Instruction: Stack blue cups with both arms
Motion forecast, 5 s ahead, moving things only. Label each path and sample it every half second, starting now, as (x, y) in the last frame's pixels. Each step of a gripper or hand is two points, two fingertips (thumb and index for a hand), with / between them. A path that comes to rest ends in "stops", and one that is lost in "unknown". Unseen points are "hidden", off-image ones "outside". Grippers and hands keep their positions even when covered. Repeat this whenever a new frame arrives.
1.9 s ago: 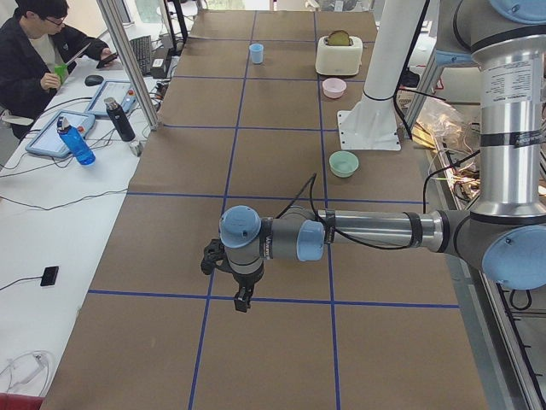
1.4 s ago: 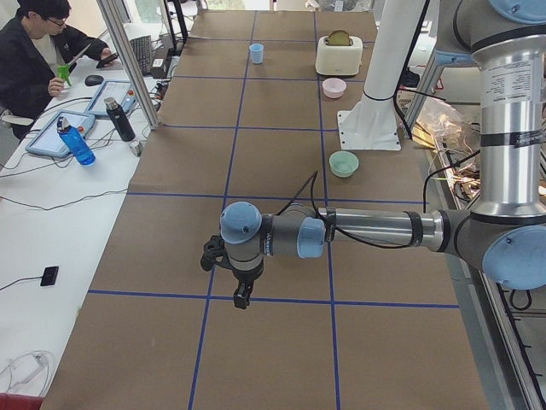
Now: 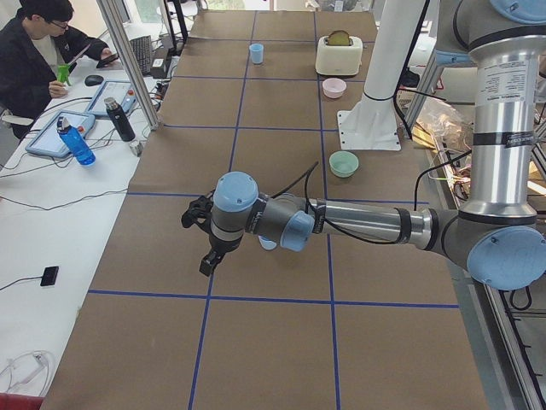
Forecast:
light blue cup: (269, 237) (269, 237) (269, 237) (269, 237) (269, 237) (266, 227) (257, 197) (260, 163) (264, 129) (268, 120) (272, 120)
left gripper: (205, 275)/(208, 270) (223, 270)/(226, 265) (241, 265)/(244, 259) (251, 259)/(253, 253) (261, 253)/(262, 246) (263, 238)/(265, 232) (252, 206)/(255, 200) (257, 170)/(259, 165) (263, 134)/(264, 129) (267, 124)/(268, 120) (270, 124)/(271, 120)
hand on the left: (64, 84)/(67, 89) (64, 84)/(67, 89) (64, 83)/(66, 89) (59, 79)/(61, 84) (54, 75)/(56, 80) (50, 63)/(49, 66) (48, 33)/(41, 34) (49, 32)/(42, 34) (50, 32)/(43, 35) (51, 34)/(49, 33) (52, 37)/(55, 31)

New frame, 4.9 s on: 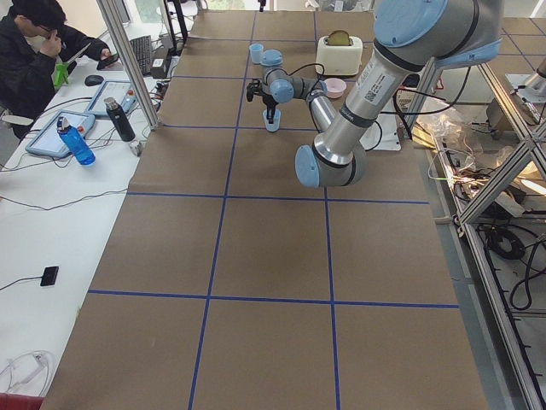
light blue cup: (256, 54) (256, 54) (256, 54) (256, 54) (256, 54) (256, 54) (255, 54) (255, 54) (254, 55) (250, 60) (246, 65)
left gripper: (270, 124)/(271, 120) (270, 125)/(271, 120) (261, 121)/(262, 117) (244, 168)/(246, 163) (225, 226)/(228, 222) (206, 285)/(210, 280) (204, 300)/(208, 295) (206, 303)/(210, 297) (208, 305)/(212, 300) (221, 309)/(225, 303) (235, 312)/(237, 306)
right gripper: (261, 12)/(261, 10) (261, 12)/(261, 10) (261, 12)/(261, 10) (259, 18)/(259, 16) (255, 26)/(255, 24) (252, 34)/(252, 32) (252, 40)/(252, 37) (253, 45)/(253, 43) (253, 51)/(253, 48) (249, 55)/(250, 52) (246, 60)/(246, 57)
hand on the left: (52, 37)/(55, 31) (51, 41)/(55, 37) (55, 64)/(62, 70) (59, 69)/(66, 76) (62, 69)/(68, 74) (65, 68)/(70, 73) stops

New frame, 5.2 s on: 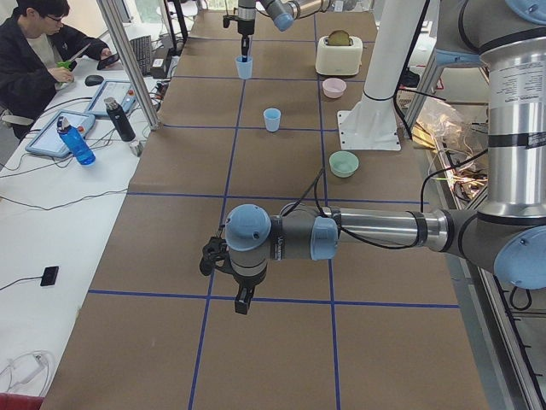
light blue cup: (244, 67) (254, 82) (264, 97) (272, 108) (273, 112) stops
left gripper: (241, 313)/(243, 307) (243, 315)/(246, 309) (246, 317)/(248, 311) (248, 319)/(250, 313) (249, 319)/(251, 313) (250, 319)/(251, 313) (250, 316)/(251, 310) (249, 311)/(251, 305) (250, 309)/(251, 303) stops
right gripper: (244, 61)/(245, 59) (255, 76)/(255, 73) (265, 91)/(266, 88) (272, 102)/(273, 98) (268, 103)/(269, 99) (264, 103)/(265, 100) (247, 75)/(247, 72) (231, 43)/(231, 40) (246, 29)/(247, 27) (262, 15)/(262, 14) (265, 15)/(265, 13)

